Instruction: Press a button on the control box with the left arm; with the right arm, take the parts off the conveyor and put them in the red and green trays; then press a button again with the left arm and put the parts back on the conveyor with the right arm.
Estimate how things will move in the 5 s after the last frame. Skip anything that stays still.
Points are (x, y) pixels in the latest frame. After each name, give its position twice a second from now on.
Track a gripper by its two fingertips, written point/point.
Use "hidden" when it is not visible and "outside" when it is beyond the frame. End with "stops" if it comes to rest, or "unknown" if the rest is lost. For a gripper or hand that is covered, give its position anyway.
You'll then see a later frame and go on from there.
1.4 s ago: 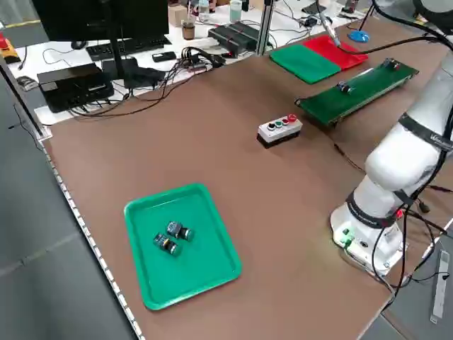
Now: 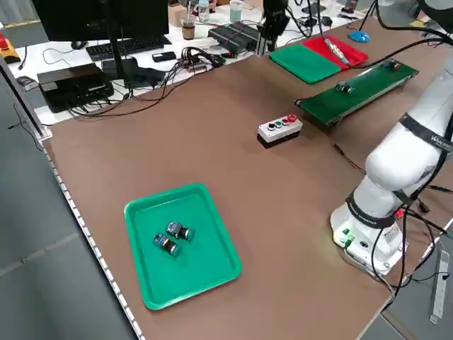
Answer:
left gripper: (263, 50)/(273, 49) (271, 72)/(278, 70) (278, 93)/(283, 92) (285, 114)/(288, 113) (285, 116)/(288, 116) (285, 119)/(288, 118) (285, 121)/(287, 120) (285, 122)/(287, 121) (284, 118)/(287, 117) (282, 107)/(286, 106) (264, 67)/(273, 66)

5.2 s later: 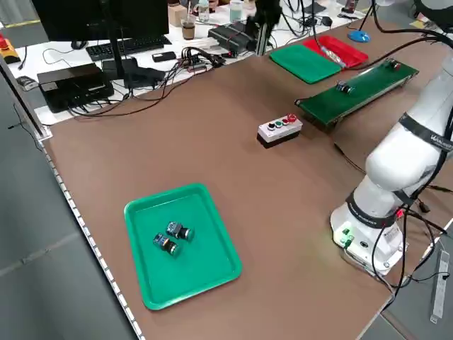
red-capped push-button part: (391, 64) (391, 64) (391, 64) (391, 64) (391, 64) (391, 64) (391, 64) (390, 64) (387, 63) (372, 58) (357, 53)
right gripper: outside outside (382, 19)/(391, 17) (383, 34)/(391, 32) (384, 50)/(391, 47) (384, 65)/(391, 62) (385, 65)/(391, 62) (385, 66)/(391, 62) (382, 65)/(388, 61) (368, 60)/(373, 57) (353, 55)/(359, 52)

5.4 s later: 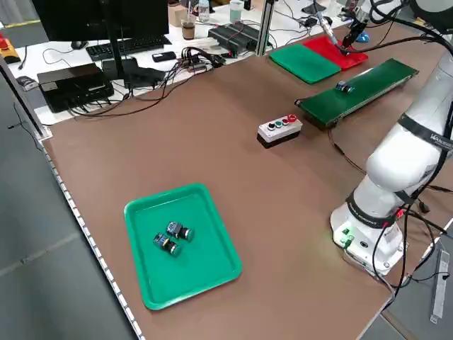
green-capped push-button part: (345, 88) (345, 88) (345, 88) (345, 88) (345, 88) (345, 88) (345, 88) (344, 88) (344, 88) (341, 75) (338, 62)
right gripper: (342, 51)/(347, 48) (339, 52)/(345, 50) (342, 47)/(349, 45) (344, 44)/(353, 42) (342, 60)/(353, 56) (340, 75)/(353, 71) (339, 85)/(352, 81) (339, 88)/(349, 84) (340, 90)/(346, 87) (337, 77)/(343, 74) (334, 65)/(339, 62)

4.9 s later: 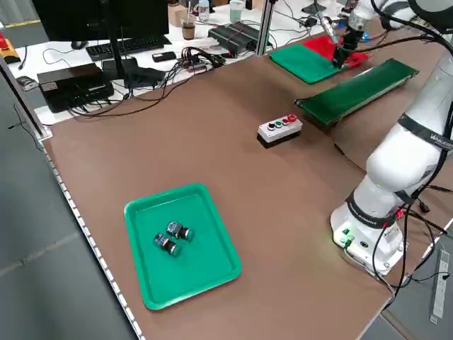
green-capped push-button part: (339, 64) (333, 55) (327, 58) (321, 62) (318, 64) stops
left gripper: outside outside outside outside outside outside outside outside outside (260, 24)/(263, 23) (270, 66)/(274, 65)
right gripper: (335, 67)/(340, 64) (329, 57)/(335, 54) (323, 60)/(329, 57) (317, 63)/(322, 60) (313, 65)/(320, 62) (312, 65)/(320, 62) outside outside outside outside outside

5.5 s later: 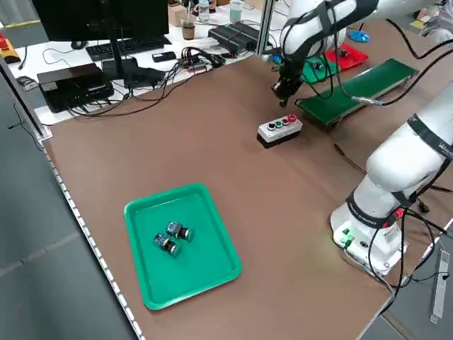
left gripper: (281, 107)/(285, 106) (278, 116)/(282, 116) (277, 121)/(281, 121) (277, 125)/(280, 125) (271, 98)/(277, 96) (265, 70)/(275, 68) outside outside outside outside outside

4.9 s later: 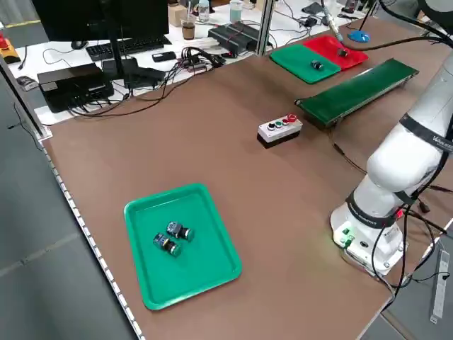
red-capped push-button part: (342, 52) (342, 52) (342, 52) (342, 52) (342, 52) (342, 52) (344, 50) (347, 46) (362, 48) (381, 52) (392, 54)
right gripper: (358, 10)/(369, 8) (349, 26)/(359, 24) (340, 42)/(349, 40) (335, 52)/(343, 49) (337, 53)/(344, 50) (339, 54)/(344, 51) (341, 51)/(346, 49) (344, 47)/(349, 45) (359, 49)/(364, 47) (378, 53)/(383, 51) (389, 56)/(394, 53)

